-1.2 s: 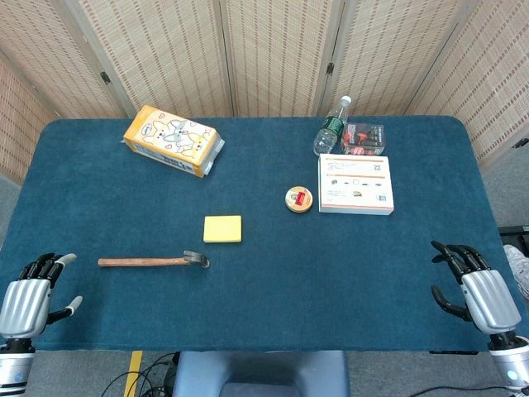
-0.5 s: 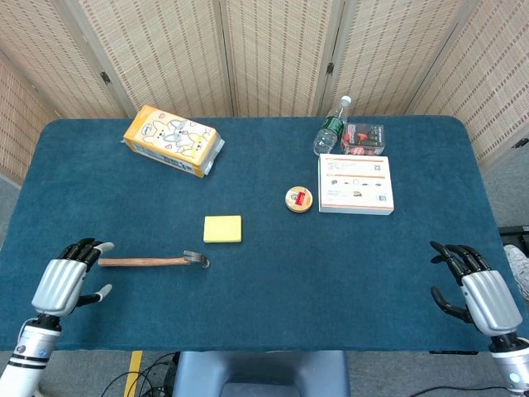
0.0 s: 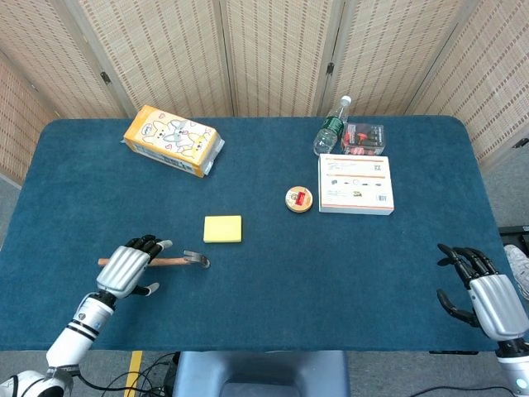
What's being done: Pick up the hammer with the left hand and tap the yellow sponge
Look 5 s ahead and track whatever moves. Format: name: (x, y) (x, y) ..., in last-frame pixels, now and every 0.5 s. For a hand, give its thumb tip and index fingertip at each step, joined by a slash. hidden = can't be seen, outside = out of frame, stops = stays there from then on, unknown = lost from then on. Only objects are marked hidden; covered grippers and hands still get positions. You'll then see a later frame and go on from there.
wooden-handled claw hammer: (156, 261) (156, 261) (156, 261) (156, 261) (156, 261) (156, 262) (155, 264) (153, 263) (149, 260) (150, 253) (163, 233)
left robot hand: (158, 285)/(171, 243) (174, 278)/(186, 244) (177, 274)/(187, 249) (173, 273)/(182, 252) (169, 271)/(179, 253) (168, 268)/(177, 254) (167, 267)/(176, 256) (165, 265)/(173, 256) (165, 263)/(171, 251) (170, 256)/(177, 245) (182, 237)/(189, 226)

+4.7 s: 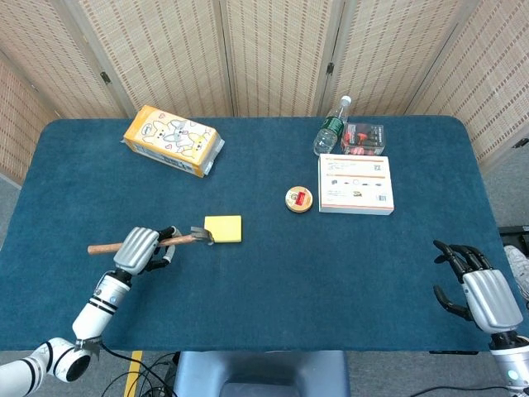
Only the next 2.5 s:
wooden-handled claw hammer: (154, 243) (169, 226) (169, 226) (166, 229) (153, 225) (130, 249)
left robot hand: (173, 246)/(180, 236) (188, 230)/(195, 220) (188, 230)/(196, 220) (185, 233)/(193, 223) (172, 227)/(179, 217) (149, 254)/(157, 245)

